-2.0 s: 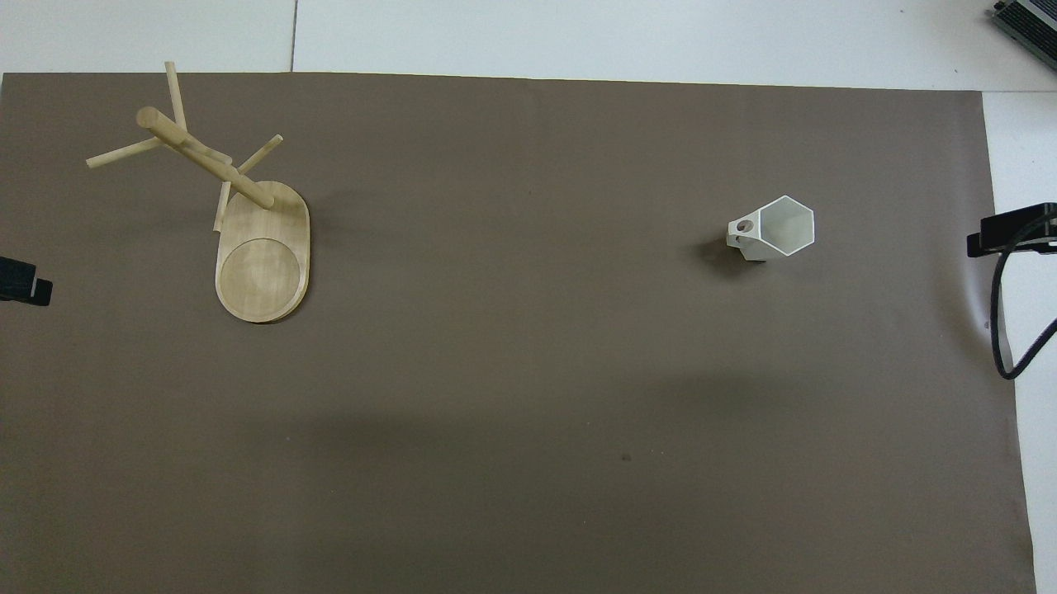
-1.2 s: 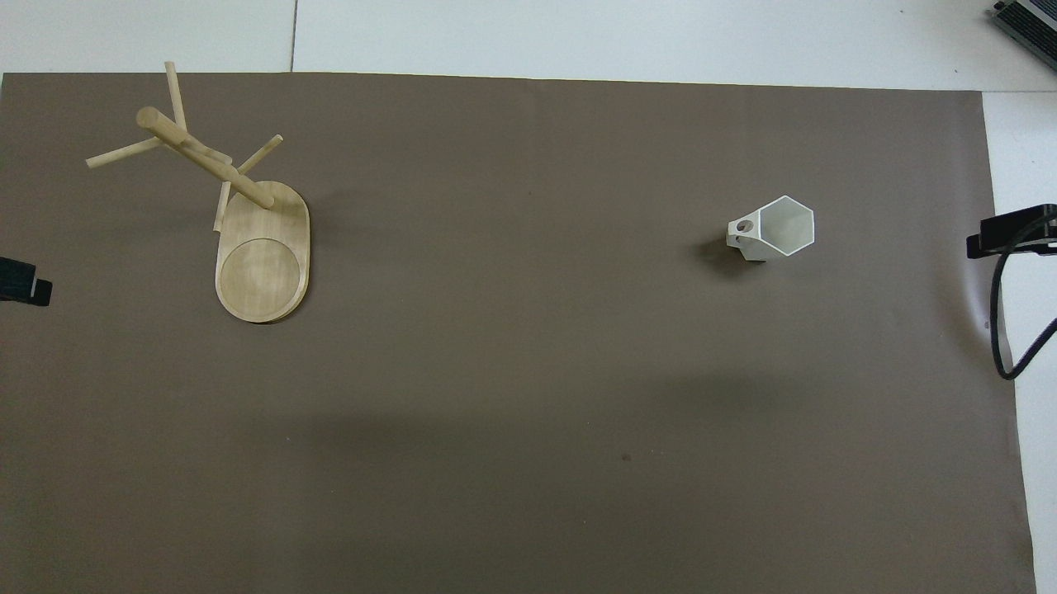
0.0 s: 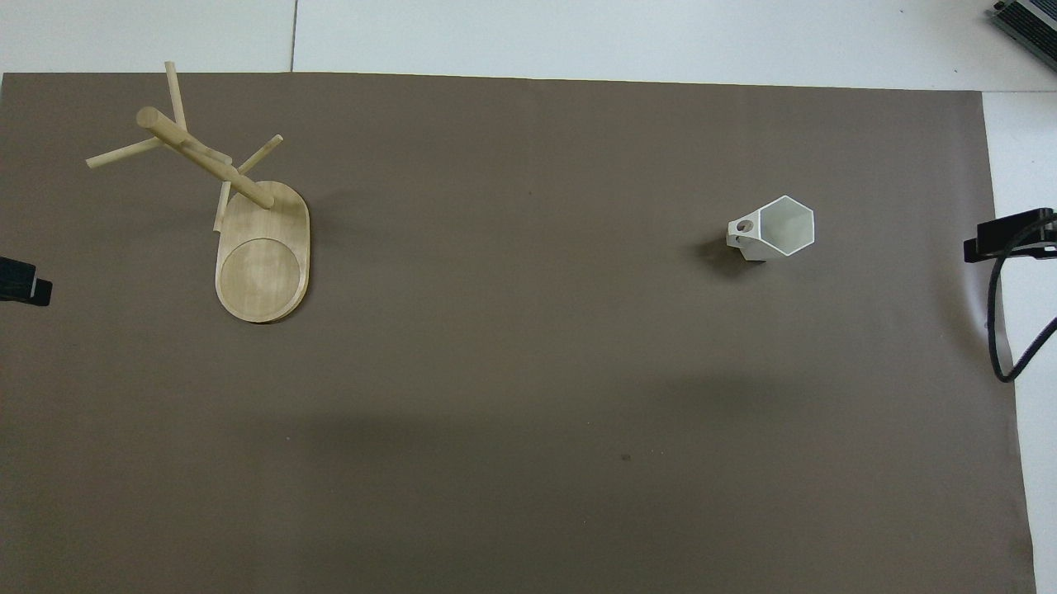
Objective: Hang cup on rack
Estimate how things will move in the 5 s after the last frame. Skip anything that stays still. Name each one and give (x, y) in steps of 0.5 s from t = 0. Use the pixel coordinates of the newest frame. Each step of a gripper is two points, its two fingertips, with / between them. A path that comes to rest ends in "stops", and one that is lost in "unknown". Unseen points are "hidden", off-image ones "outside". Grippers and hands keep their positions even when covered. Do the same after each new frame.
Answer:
white faceted cup: (773, 229) (773, 229) (773, 229) (773, 229) (773, 229) (773, 229) (774, 232) (776, 231) (758, 226) (694, 217) (580, 221)
robot's right gripper: outside/(973, 251) (1055, 251)/(967, 246) (945, 231)/(869, 231) (888, 230)/(822, 230) (851, 232)/(790, 230) (840, 235)/(781, 232) (812, 234)/(801, 234) (808, 234)/(805, 234) (797, 231)/(794, 230) (732, 221)/(729, 221) (612, 226)/(610, 226)

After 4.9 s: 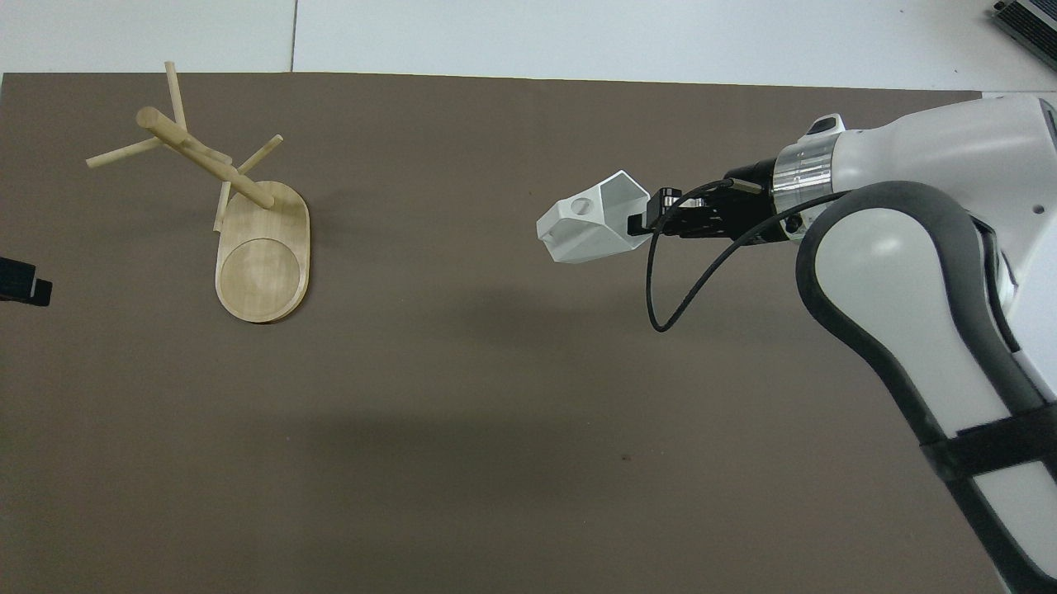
white faceted cup: (596, 219) (510, 228) (450, 233) (399, 235) (357, 234) (341, 244) (337, 245) (324, 246) stops
robot's left gripper: (35, 292)/outside (36, 292)/outside (79, 272)/outside (143, 236)/(71, 301) (199, 217)/(162, 310) (247, 189)/(240, 280) (247, 173)/(255, 255) (259, 202)/(260, 284) (269, 213)/(268, 295) (285, 221)/(283, 304) (301, 224)/(300, 306)
robot's right gripper: (633, 226)/(631, 225) (546, 237)/(544, 236) (476, 242)/(474, 241) (447, 248)/(444, 247) (401, 251)/(398, 250) (391, 260)/(388, 259) (388, 263)/(385, 262) (373, 263)/(370, 261) stops

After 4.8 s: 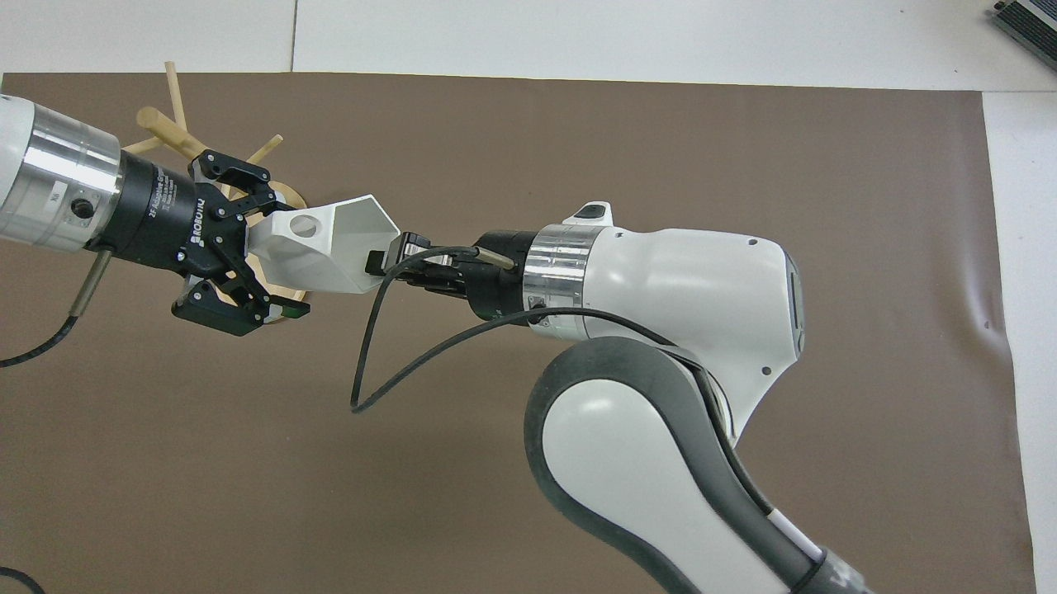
white faceted cup: (324, 246) (324, 246) (320, 239) (315, 229) (307, 216) (302, 210) (293, 204) (284, 193) (272, 184) (258, 169) (245, 157)
robot's left gripper: (301, 224)/(300, 306) (301, 230)/(302, 293) (295, 228)/(297, 290) (289, 225)/(296, 284) (276, 216)/(299, 264) (269, 222)/(303, 260) (260, 220)/(300, 249) (257, 217)/(299, 238) (248, 210)/(291, 226) (242, 204)/(286, 212) (228, 189)/(272, 192)
robot's right gripper: (374, 263)/(371, 262) (374, 262)/(371, 261) (378, 266)/(364, 258) (409, 277)/(353, 243) (451, 256)/(389, 228) (552, 205)/(491, 192) (682, 168)/(620, 172) (816, 168)/(755, 179) (864, 181)/(800, 190) (907, 203)/(836, 208) (963, 230)/(887, 228)

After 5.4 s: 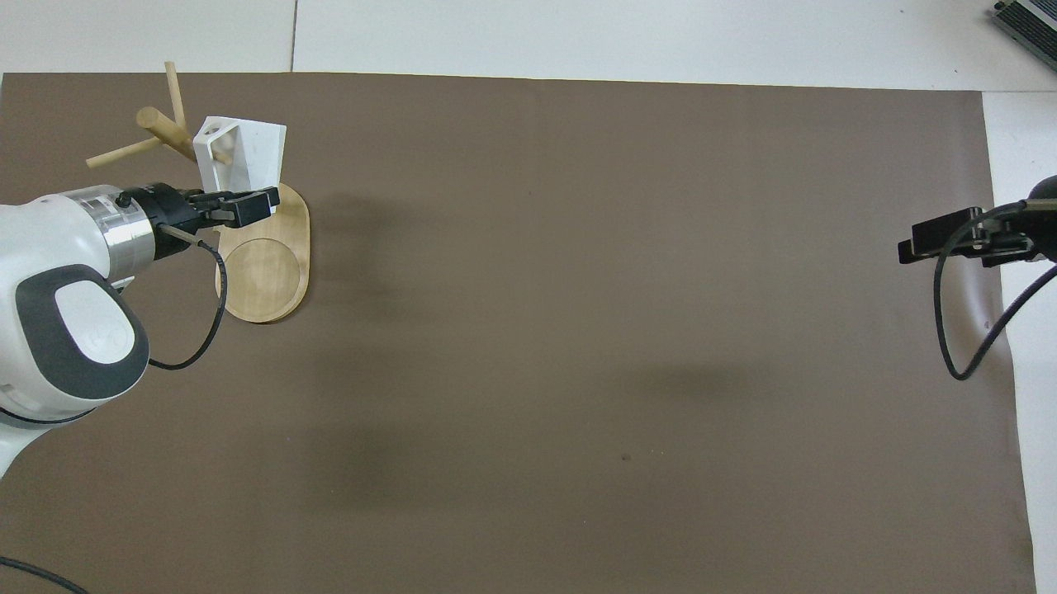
robot's left gripper: (226, 191)/(269, 192) (220, 193)/(263, 193) (213, 194)/(264, 193) (219, 204)/(275, 209) (203, 202)/(260, 228) (204, 200)/(239, 264) (210, 231)/(184, 307) (194, 252)/(130, 303) (145, 285)/(62, 295) (66, 282)/outside (63, 289)/outside
robot's right gripper: (983, 256)/(905, 252) (1010, 277)/(929, 274) (1004, 279)/(924, 276) (997, 278)/(917, 277) (1002, 276)/(922, 276) (1019, 270)/(938, 270) (1021, 269)/(940, 264) stops

